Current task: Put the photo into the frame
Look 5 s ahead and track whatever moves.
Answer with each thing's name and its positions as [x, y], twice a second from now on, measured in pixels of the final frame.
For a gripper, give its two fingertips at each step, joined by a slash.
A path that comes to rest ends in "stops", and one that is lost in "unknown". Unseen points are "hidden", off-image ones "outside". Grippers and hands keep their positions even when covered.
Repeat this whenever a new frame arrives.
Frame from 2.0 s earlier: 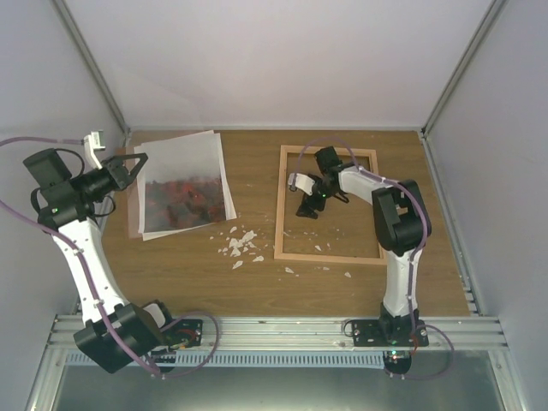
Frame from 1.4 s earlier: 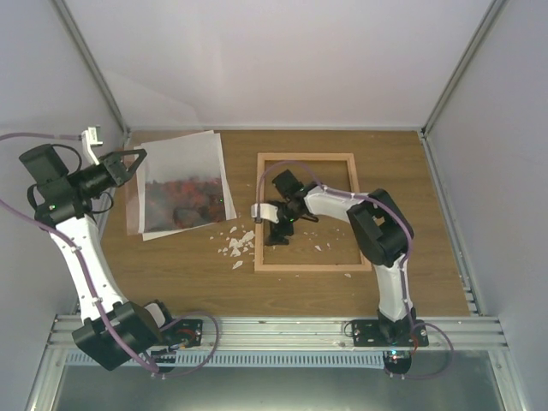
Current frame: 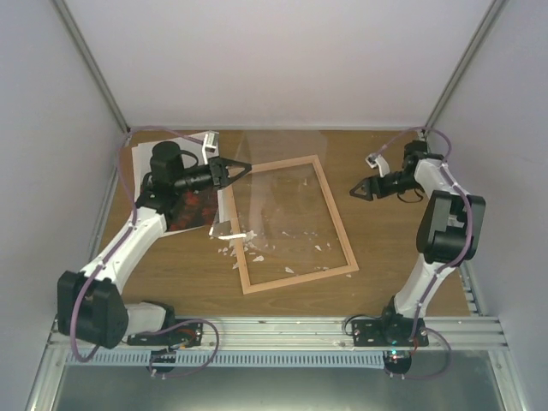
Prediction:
wooden picture frame: [285, 221] [285, 221] [285, 221] [286, 220] [290, 212] stops
clear plastic sheet: [276, 187] [231, 149] [178, 132] [186, 139] [188, 141] [222, 151] [261, 168] [273, 179] stops
robot's left gripper: [248, 166]/[248, 166] [198, 123]/[198, 122] [156, 118]/[156, 118] [156, 123]/[156, 122] [156, 123]/[156, 123] [187, 133]/[187, 133] [240, 150]/[241, 150] [246, 159]/[246, 159] stops
robot's right gripper: [351, 193]/[362, 190] [305, 182]/[318, 162] [265, 177]/[273, 153] [268, 175]/[277, 155] [287, 161]/[298, 148] [309, 138]/[327, 125] [340, 166]/[344, 174] [328, 177]/[328, 184] [313, 184]/[313, 190] [315, 195]/[316, 207] [315, 193]/[315, 203]

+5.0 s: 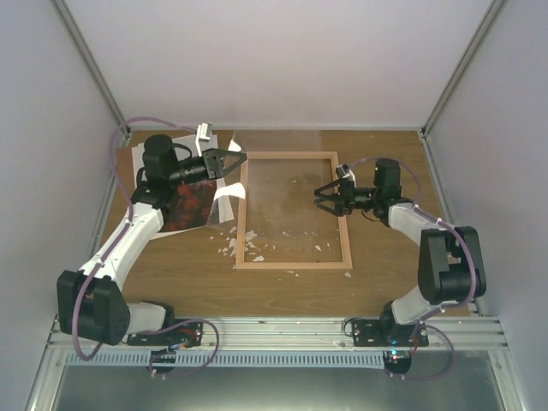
clear plastic sheet: [273, 181] [268, 172] [276, 187] [286, 197] [292, 199] [290, 201] [291, 201] [292, 202] [292, 205] stops
robot's left gripper: [244, 156]/[244, 156] [245, 148]/[245, 148] [242, 182]/[244, 181] [247, 212]/[249, 210] [260, 199]/[260, 199] [255, 204]/[256, 204] [255, 205]/[256, 204] [255, 202]/[255, 202] [253, 207]/[254, 207] [253, 209]/[254, 208] [246, 210]/[256, 206]
robot's right gripper: [315, 193]/[315, 204] [304, 197]/[305, 208] [316, 199]/[316, 200] [325, 218]/[326, 218] [323, 206]/[324, 206] [322, 208]/[322, 208] [323, 207]/[323, 207] [327, 208]/[327, 208] [327, 212]/[327, 212] stops

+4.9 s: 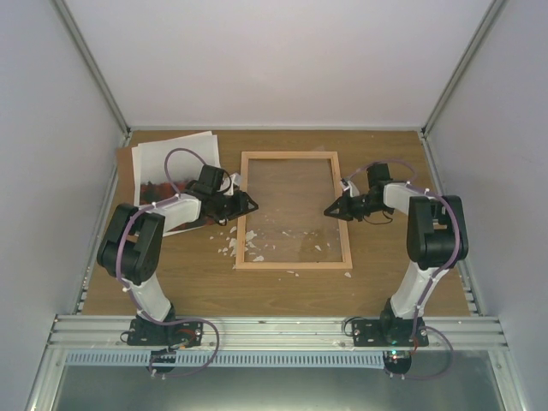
robot's left gripper: [248, 210]/[257, 207] [229, 197]/[243, 191] [226, 202]/[240, 196] [225, 202]/[238, 195] [224, 203]/[237, 196] [224, 202]/[237, 196] [224, 202]/[237, 196] [224, 202]/[237, 195] [225, 202]/[237, 195] [225, 200]/[238, 194] [211, 180]/[234, 183]
robot's right gripper: [325, 214]/[325, 214] [325, 216]/[325, 216] [324, 215]/[324, 216] [325, 216]/[325, 216] [325, 216]/[325, 216] [326, 214]/[326, 214] [320, 213]/[324, 216] [318, 209]/[332, 213] [321, 203]/[343, 205] [319, 193]/[339, 190] [317, 181]/[336, 172]

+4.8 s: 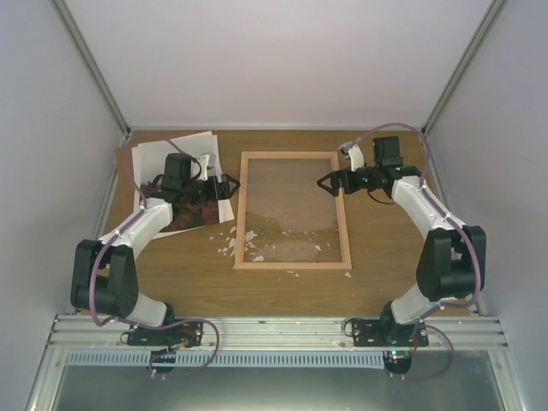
robot's left gripper: [218, 186]/[238, 184] [199, 184]/[222, 192] [198, 189]/[214, 199] [214, 153]/[232, 165] [227, 143]/[246, 155] [231, 147]/[249, 160] [233, 148]/[251, 161] [228, 128]/[249, 143] [223, 169]/[243, 181] [208, 160]/[230, 169] [209, 176]/[228, 185]
robot's right gripper: [318, 183]/[338, 176] [307, 183]/[324, 173] [306, 192]/[322, 181] [307, 195]/[323, 184] [307, 197]/[323, 186] [307, 197]/[324, 186] [307, 197]/[324, 186] [309, 196]/[324, 184] [324, 222]/[332, 212] [333, 247]/[339, 236] [334, 251]/[340, 241]

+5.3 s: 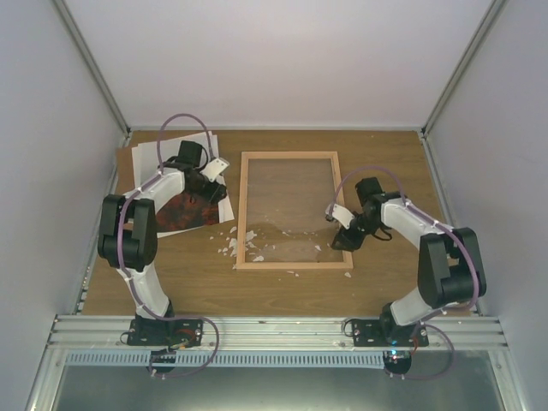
wooden picture frame: [292, 209] [292, 209] [292, 209] [299, 208] [306, 207] [313, 206] [318, 205] stops
clear plastic sheet: [292, 209] [292, 209] [292, 209] [299, 208] [306, 207] [313, 206] [318, 205] stops
robot's left gripper: [212, 186]/[226, 196] [222, 197]/[232, 208] [223, 201]/[233, 212] [225, 204]/[234, 216] [249, 204]/[258, 217] [216, 177]/[233, 191] [198, 198]/[219, 216] [209, 200]/[224, 219] [202, 190]/[219, 210] [210, 210]/[223, 232] [204, 196]/[212, 208]
robot's right gripper: [333, 247]/[339, 237] [334, 238]/[339, 229] [339, 249]/[344, 233] [335, 245]/[342, 224] [326, 208]/[341, 185] [298, 176]/[313, 156] [264, 183]/[275, 171] [261, 180]/[272, 169] [261, 181]/[272, 170] stops

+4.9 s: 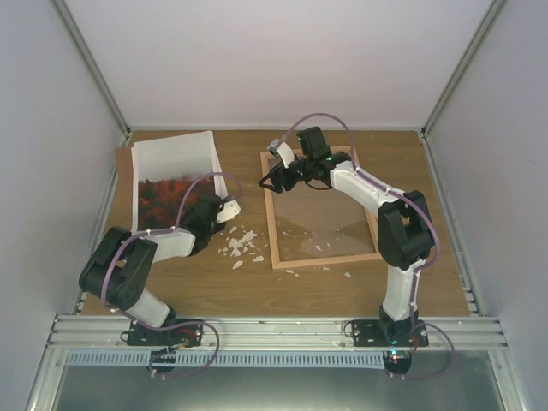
red forest photo: [175, 181] [169, 174] [164, 169] [164, 169] [166, 171] [174, 180] [176, 183] [176, 183] [176, 183] [177, 181] [180, 176]
white mat border: [181, 183] [181, 183] [181, 182] [181, 182] [181, 186] [184, 199] [185, 203] [185, 203] [185, 203] [187, 199] [193, 187]
robot's left gripper: [206, 200]/[214, 214] [188, 178]/[197, 188] [190, 187]/[205, 203] [197, 188]/[212, 204] [205, 191]/[218, 209] [210, 217]/[220, 238] [211, 216]/[221, 232] [192, 229]/[203, 243] [165, 231]/[179, 240] [163, 248]/[177, 257] [185, 232]/[197, 240]
robot's right gripper: [260, 184]/[271, 173] [260, 185]/[270, 175] [258, 187]/[268, 177] [259, 188]/[269, 178] [279, 174]/[290, 164] [289, 179]/[300, 169] [284, 186]/[293, 176] [250, 207]/[257, 194] [230, 211]/[236, 197] [229, 220]/[234, 206] [229, 219]/[235, 205]

